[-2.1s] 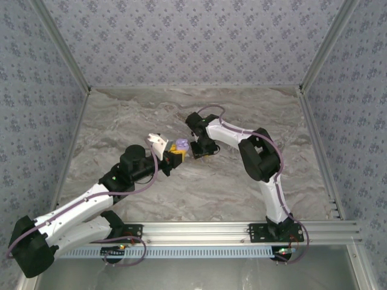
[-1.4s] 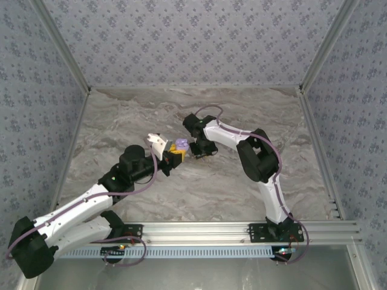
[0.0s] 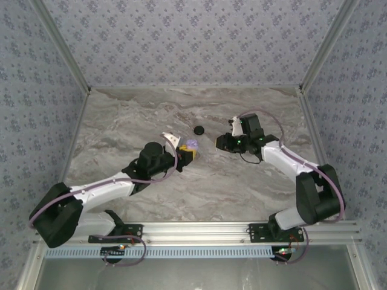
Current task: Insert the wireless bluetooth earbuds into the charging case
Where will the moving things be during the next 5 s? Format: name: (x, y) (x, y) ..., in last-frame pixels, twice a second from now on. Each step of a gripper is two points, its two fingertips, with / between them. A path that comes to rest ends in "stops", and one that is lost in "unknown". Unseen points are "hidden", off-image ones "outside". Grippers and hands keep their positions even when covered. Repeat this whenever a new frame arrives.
purple charging case: (192, 146) (196, 146) (199, 144) (202, 142) stops
purple earbud: (216, 149) (215, 142) (208, 137) (205, 137) (204, 137) (203, 137) (202, 138) (202, 138) stops
robot's left gripper: (191, 149)/(194, 151) (196, 149)/(198, 150) (199, 148)/(201, 150) (205, 144)/(208, 146) stops
robot's right gripper: (216, 144)/(218, 145) (216, 136)/(218, 136) (209, 132)/(211, 132) (203, 131)/(205, 131) (204, 130)/(206, 130) (204, 131)/(206, 131) (204, 131)/(206, 131) (203, 133)/(206, 133) (203, 135)/(207, 134) (203, 137)/(209, 136) (204, 137)/(211, 135)

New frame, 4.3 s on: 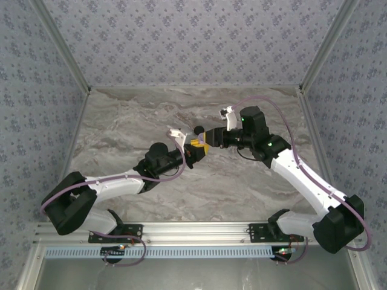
purple charging case: (204, 140) (203, 140) (203, 141) (204, 142) (204, 143) (204, 143) (206, 145) (208, 146) (209, 146) (208, 147) (202, 145)
purple earbud: (204, 140) (204, 140) (204, 141) (204, 142) hidden hidden (209, 145) (210, 146) (212, 146) hidden hidden
robot's left gripper: (205, 143)/(207, 145) (205, 143)/(207, 145) (204, 145)/(206, 147) (204, 145)/(207, 148) (205, 146)/(207, 149) (205, 147)/(207, 149) (205, 148)/(207, 151) (208, 150)/(209, 153) (209, 150)/(211, 152) (209, 149)/(210, 152) (199, 141)/(203, 142)
robot's right gripper: (203, 136)/(209, 135) (203, 137)/(211, 135) (205, 137)/(209, 135) (204, 138)/(208, 137) (202, 139)/(206, 138) (202, 139)/(208, 137) (218, 130)/(222, 130) (214, 138)/(215, 138) (210, 140)/(211, 140) (213, 138)/(214, 137) (222, 138)/(225, 138)

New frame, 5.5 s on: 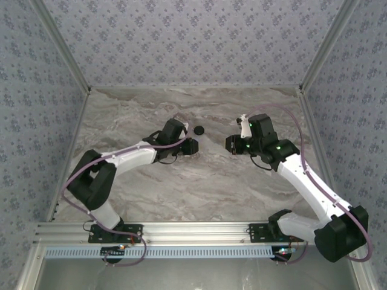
purple charging case: (195, 144) (197, 148) hidden (200, 151) stops
robot's left gripper: (193, 147)/(197, 147) (197, 150)/(200, 150) (198, 155)/(202, 154) (196, 155)/(205, 153) (186, 147)/(197, 145) (159, 142)/(173, 142) (129, 145)/(148, 144) (112, 147)/(135, 145) (109, 145)/(131, 143) (114, 142)/(135, 141) (110, 139)/(130, 137)
robot's right gripper: (226, 143)/(229, 143) (227, 144)/(231, 144) (228, 145)/(231, 145) (228, 146)/(232, 146) (233, 145)/(240, 145) (255, 149)/(263, 150) (270, 151)/(283, 154) (275, 151)/(293, 157) (274, 150)/(291, 156) (266, 145)/(283, 149) (262, 140)/(280, 142)

